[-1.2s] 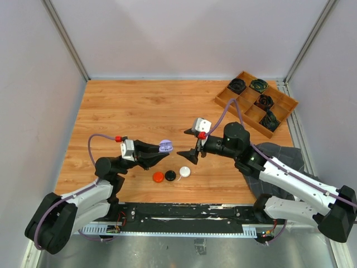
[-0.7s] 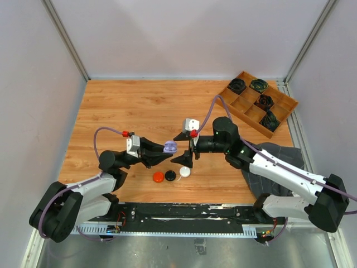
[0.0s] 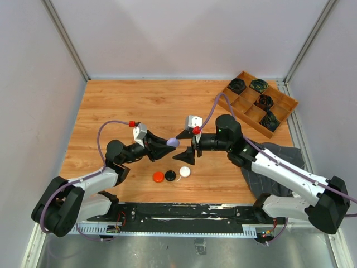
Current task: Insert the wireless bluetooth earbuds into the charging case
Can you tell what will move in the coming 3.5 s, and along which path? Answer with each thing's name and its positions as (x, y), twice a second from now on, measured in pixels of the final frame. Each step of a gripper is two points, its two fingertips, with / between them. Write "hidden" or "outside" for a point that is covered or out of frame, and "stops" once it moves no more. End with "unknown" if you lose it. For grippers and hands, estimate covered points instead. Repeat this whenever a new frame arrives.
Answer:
purple earbud charging case: (173, 143) (172, 146) (173, 152) (174, 156) stops
robot's left gripper: (174, 143)/(175, 147) (172, 148)/(174, 149) (172, 157)/(175, 157) (169, 160)/(176, 158) (149, 148)/(164, 144) (124, 141)/(142, 136) (105, 143)/(122, 140) (104, 144)/(121, 141)
robot's right gripper: (173, 157)/(175, 139) (190, 149)/(202, 134) (206, 147)/(222, 136) (210, 142)/(226, 133) (212, 144)/(232, 135) (237, 142)/(261, 139) (254, 146)/(279, 147) (254, 148)/(278, 148)

